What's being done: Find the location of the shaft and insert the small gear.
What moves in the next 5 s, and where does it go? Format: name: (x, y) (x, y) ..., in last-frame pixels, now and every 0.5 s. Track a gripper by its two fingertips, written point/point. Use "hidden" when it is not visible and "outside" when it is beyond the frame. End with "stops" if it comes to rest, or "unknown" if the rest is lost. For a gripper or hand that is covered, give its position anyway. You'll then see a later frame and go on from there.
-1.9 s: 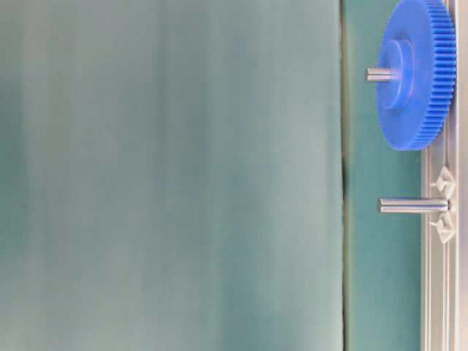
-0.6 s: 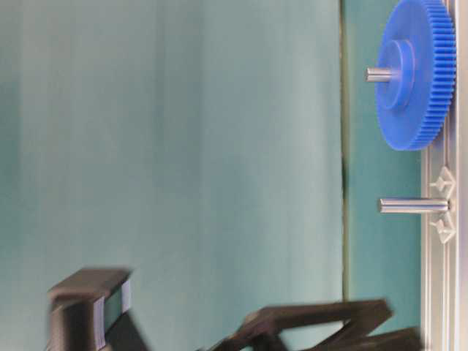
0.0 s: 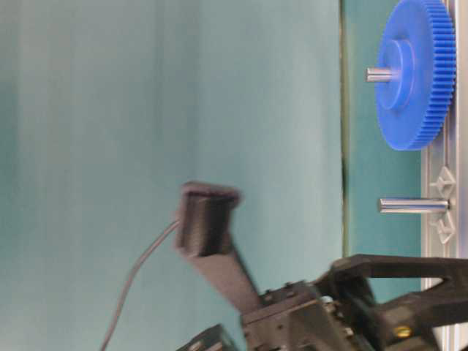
small blue gear: hidden hidden hidden hidden (349, 227) (361, 224) (379, 216) (378, 206) stops
robot's left gripper: (391, 232)/(449, 254) (411, 222)/outside (420, 224)/outside (425, 228)/outside (281, 212)/(302, 223) (263, 202)/(286, 209) (273, 196)/(296, 200) (275, 184)/(300, 187) (274, 186)/(298, 188) (274, 187)/(297, 189) (272, 188)/(301, 189)

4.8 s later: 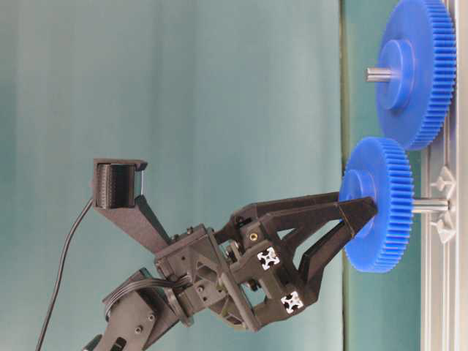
small blue gear: (377, 204) (376, 205) (375, 205) (391, 205) (405, 205) (409, 205) (413, 205) (420, 205) (428, 205) stops
robot's left gripper: (274, 187)/(298, 189) (269, 188)/(298, 190) (254, 189)/(281, 190) (290, 189)/(316, 184) (278, 188)/(301, 182) (236, 191)/(251, 186) (257, 220)/(270, 216) (311, 215)/(335, 210) (287, 204)/(287, 189) (186, 254)/(169, 265) (122, 335)/outside

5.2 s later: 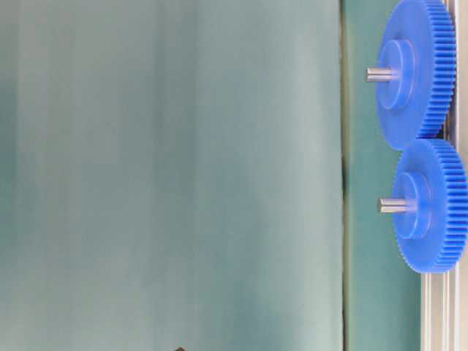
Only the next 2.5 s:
robot's left gripper: (124, 343)/outside (132, 348)/outside stops

